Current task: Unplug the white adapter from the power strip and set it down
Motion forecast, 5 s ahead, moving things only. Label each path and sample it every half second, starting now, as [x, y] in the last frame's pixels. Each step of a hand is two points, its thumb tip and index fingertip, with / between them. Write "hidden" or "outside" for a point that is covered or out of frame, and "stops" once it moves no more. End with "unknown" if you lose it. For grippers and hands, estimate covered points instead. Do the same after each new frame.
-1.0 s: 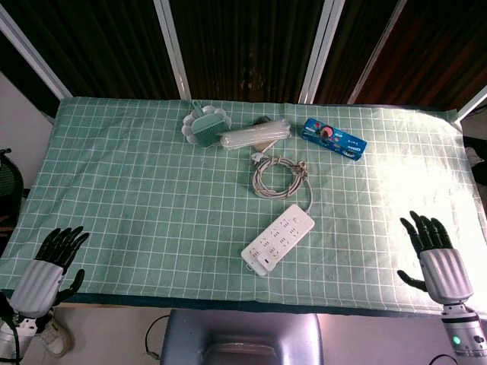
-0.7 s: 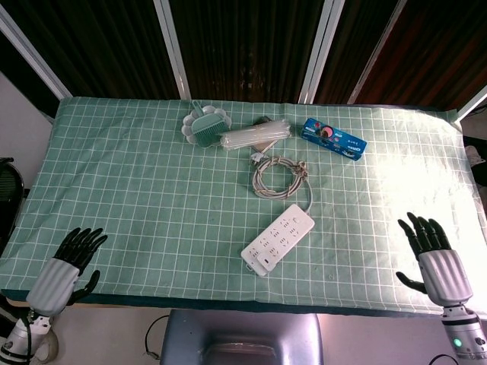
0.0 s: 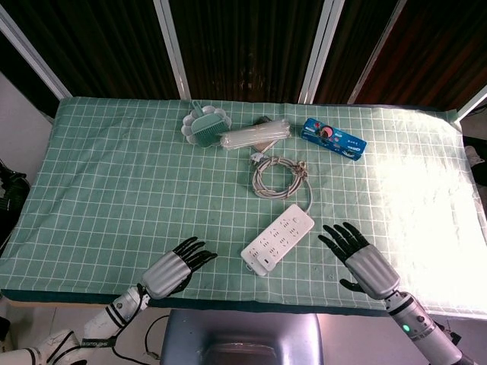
left robot hand: [189, 275]/[217, 255] [217, 273]/[243, 254] [225, 270]/[250, 251] [230, 270]/[255, 252] stops
right robot hand: [340, 281]/[319, 236] [329, 277]/[308, 232] [326, 279]/[304, 233] [324, 281]/[301, 235] [316, 283]/[290, 239] [302, 281]/[270, 245] [288, 279]/[257, 252] [280, 274]/[256, 252] [276, 273]/[255, 252] [274, 272]/[255, 253] [272, 273]/[254, 254]

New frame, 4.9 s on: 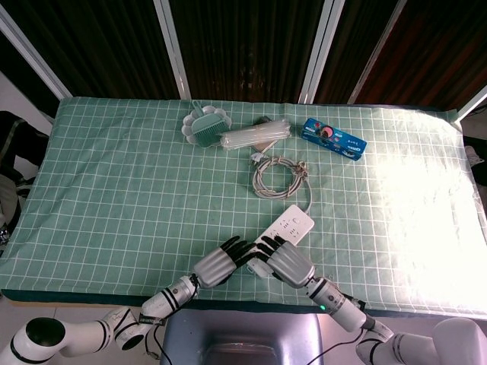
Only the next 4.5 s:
white adapter: [266, 262] [266, 263] [266, 263] [268, 264] [270, 264] [274, 265] hidden hidden [339, 265] [339, 265]
left robot hand: [231, 272]/[256, 254] [231, 273]/[256, 254] [232, 273]/[257, 255] [233, 275]/[258, 256] [234, 275]/[259, 256] [234, 275]/[259, 257] [217, 255]/[241, 234] [200, 246]/[222, 224] [164, 242]/[181, 216] [98, 244]/[106, 211]
right robot hand: [272, 273]/[254, 254] [272, 273]/[255, 255] [272, 273]/[255, 256] [273, 274]/[256, 256] [273, 275]/[258, 255] [275, 277]/[260, 255] [330, 265]/[316, 244] [344, 263]/[331, 239] [365, 264]/[356, 230] [405, 265]/[406, 211]

